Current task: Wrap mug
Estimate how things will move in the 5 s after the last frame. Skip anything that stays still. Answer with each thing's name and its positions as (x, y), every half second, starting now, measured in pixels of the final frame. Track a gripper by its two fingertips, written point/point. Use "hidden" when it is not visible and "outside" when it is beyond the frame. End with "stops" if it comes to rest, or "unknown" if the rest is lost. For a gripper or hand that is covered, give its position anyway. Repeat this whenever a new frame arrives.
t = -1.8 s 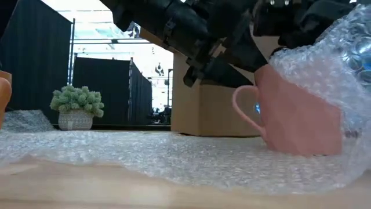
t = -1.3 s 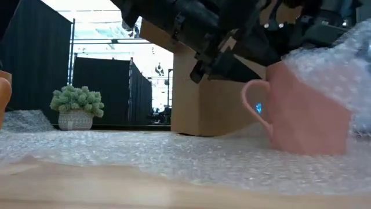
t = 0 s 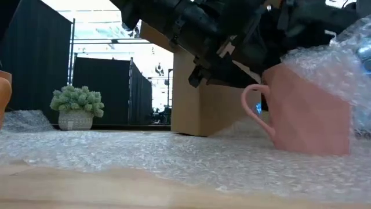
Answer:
pink mug: (304, 109) (304, 109) (305, 108) (307, 108) (307, 109) (310, 108) (311, 108) stops
bubble wrap sheet: (241, 143) (241, 143) (241, 143) (242, 143) (242, 143) (243, 145) (243, 145) (243, 144) (243, 144) (243, 143) (221, 153)
right gripper: (264, 109)/(275, 106) (281, 84)/(292, 83) (286, 72)/(299, 70) (280, 70)/(294, 68) (287, 82)/(299, 81) (296, 90)/(306, 89) (291, 89)/(302, 88) (294, 84)/(306, 83) (298, 80)/(309, 79) (301, 75)/(313, 74) (301, 93)/(312, 93)

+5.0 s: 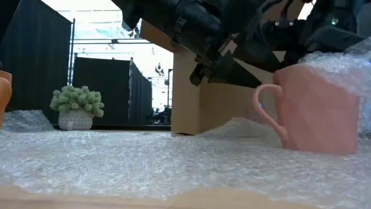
pink mug: (313, 109) (313, 109) (318, 107) (320, 107) (319, 107) stops
bubble wrap sheet: (221, 153) (221, 153) (216, 154) (213, 156) (211, 157) (210, 157) (210, 157) (210, 157) (209, 158) (208, 158) (211, 154)
left gripper: (262, 86)/(281, 71) (262, 87)/(281, 71) (253, 100)/(269, 89) (248, 108)/(264, 99) (248, 107)/(267, 99) (248, 107)/(269, 99) (248, 106)/(269, 99) (248, 106)/(269, 99) (251, 107)/(271, 98) (225, 128)/(242, 122) (178, 142)/(190, 141)
right gripper: (301, 93)/(312, 93) (301, 93)/(312, 93) (303, 93)/(314, 93) (303, 91)/(313, 91) (298, 87)/(310, 86) (296, 85)/(309, 84) (296, 88)/(309, 87) (291, 86)/(307, 84) (296, 60)/(320, 52) outside outside

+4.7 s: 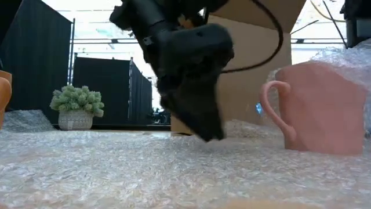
bubble wrap sheet: (208, 158) (214, 150) (220, 142) (212, 91) (296, 84) (303, 89) (310, 93) (303, 99) (271, 108) (248, 118) (258, 125)
left gripper: (207, 141)/(221, 138) (159, 143)/(168, 143) (110, 146)/(115, 147) (165, 98)/(170, 96) (258, 53)/(264, 51) (266, 40)/(273, 38) (275, 28)/(281, 25) (274, 31)/(282, 27) (267, 19)/(279, 15) outside outside

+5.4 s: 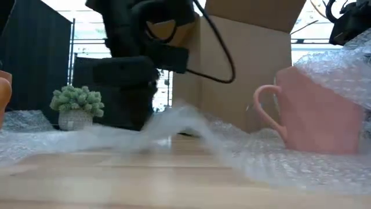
bubble wrap sheet: (267, 131) (272, 113) (299, 98) (310, 101) (297, 110) (293, 108) (293, 107) (299, 102) (302, 107) (305, 111) (307, 115)
left gripper: (138, 135)/(144, 134) (189, 116)/(196, 114) (240, 47)/(247, 45) (275, 34)/(281, 31) (268, 40)/(280, 33) (267, 33)/(290, 13) outside (238, 55)/(246, 49) (244, 63)/(251, 57) (250, 70)/(257, 65) (259, 75)/(266, 70)

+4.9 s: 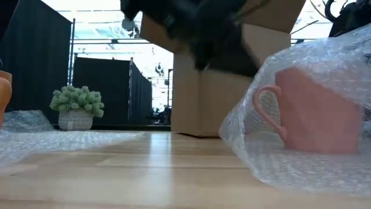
bubble wrap sheet: (307, 115) (307, 115) (307, 115) (310, 111) (316, 105) (319, 99) (317, 93) (314, 100) stops
left gripper: (255, 77)/(261, 72) (277, 66)/(284, 60) (299, 56)/(306, 49) (302, 58)/(310, 51) (293, 68)/(301, 62) (288, 71)/(297, 65) (302, 46)/(311, 39) (301, 70)/(311, 60) (302, 77)/(313, 66) (305, 77)/(316, 66) (305, 77)/(316, 66)
right gripper: outside outside outside outside outside outside outside outside outside (348, 67)/(359, 67) (337, 73)/(348, 73)

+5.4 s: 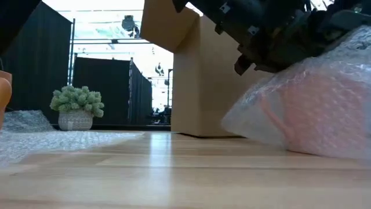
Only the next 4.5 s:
pink mug: (320, 111) (332, 106) (334, 106) (338, 110) (341, 110) (347, 106) (355, 104) (361, 109) stops
bubble wrap sheet: (315, 102) (326, 100) (328, 101) (328, 96) (329, 91) (329, 88) (328, 89) (325, 92) (327, 96) (328, 99)
left gripper: (305, 77)/(317, 66) (287, 55)/(296, 50) (293, 70)/(303, 63) (281, 86)/(292, 76) (283, 86)/(294, 74) (302, 67)/(313, 55) (321, 45)/(331, 37) (334, 43)/(345, 34) (333, 60)/(347, 46) (333, 70)/(348, 53)
right gripper: (328, 78)/(339, 78) (336, 78)/(347, 78) (338, 78)/(348, 78) (320, 72)/(331, 71) (320, 64)/(330, 63) (335, 55)/(345, 53) (349, 49)/(359, 48) (355, 49)/(365, 48) (353, 53)/(364, 52) (352, 55)/(363, 54)

